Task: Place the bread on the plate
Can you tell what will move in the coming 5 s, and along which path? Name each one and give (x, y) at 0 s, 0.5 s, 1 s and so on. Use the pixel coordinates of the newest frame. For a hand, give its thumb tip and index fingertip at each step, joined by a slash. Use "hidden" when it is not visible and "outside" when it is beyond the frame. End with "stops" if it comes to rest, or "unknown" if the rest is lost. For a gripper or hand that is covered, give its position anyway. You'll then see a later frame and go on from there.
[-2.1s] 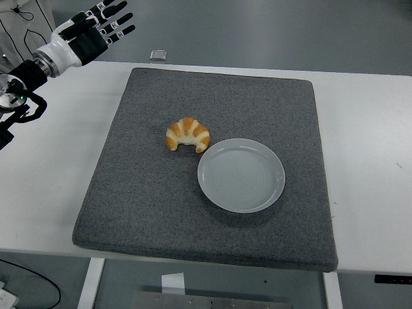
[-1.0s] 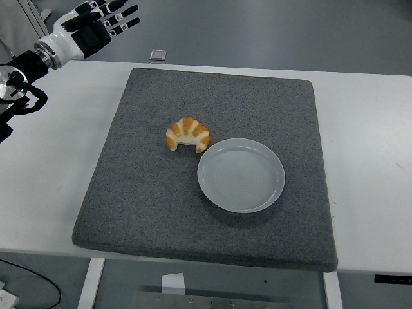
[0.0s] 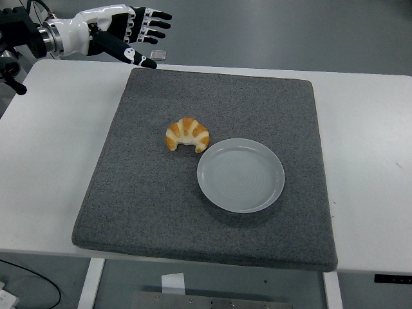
croissant: (188, 134) (188, 134) (188, 134) (188, 134) (188, 134) (188, 134) (188, 134) (187, 134) (186, 133) (190, 121) (197, 101)
five-fingered robot hand: (155, 66)/(171, 17) (171, 107)/(192, 58) (181, 131)/(203, 86) (183, 144)/(204, 101) (189, 150)/(208, 107) (190, 152)/(209, 110) (189, 155)/(208, 120) (189, 150)/(205, 124) (190, 144)/(203, 126) (193, 131)/(208, 113) (201, 112)/(216, 93)

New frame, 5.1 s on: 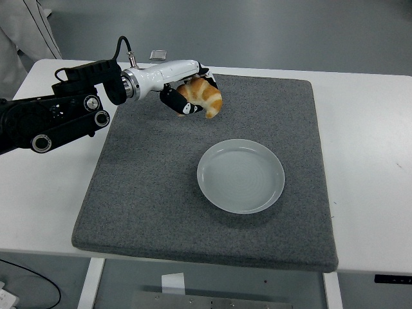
croissant: (198, 97) (214, 77) (222, 61) (243, 78) (251, 105) (250, 137) (242, 160) (243, 167) stops
five-fingered robot hand: (202, 108)/(218, 89) (216, 90)/(236, 70) (225, 75)/(246, 54) (245, 92)/(269, 72) (252, 118)/(276, 99) (250, 149)/(273, 133) (243, 169)/(264, 155) (244, 176)/(265, 162) (243, 178)/(263, 164) (242, 180)/(268, 156) (239, 175)/(272, 130)

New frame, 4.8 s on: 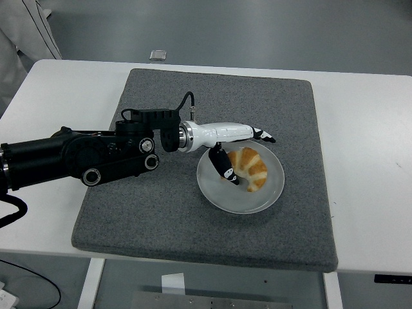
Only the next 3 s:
five-fingered robot hand: (238, 183)/(275, 141) (239, 161)/(269, 113) (222, 112)/(234, 61) (185, 65)/(182, 25) (141, 36)/(133, 14) (132, 25)/(129, 7) (125, 27)/(122, 11)

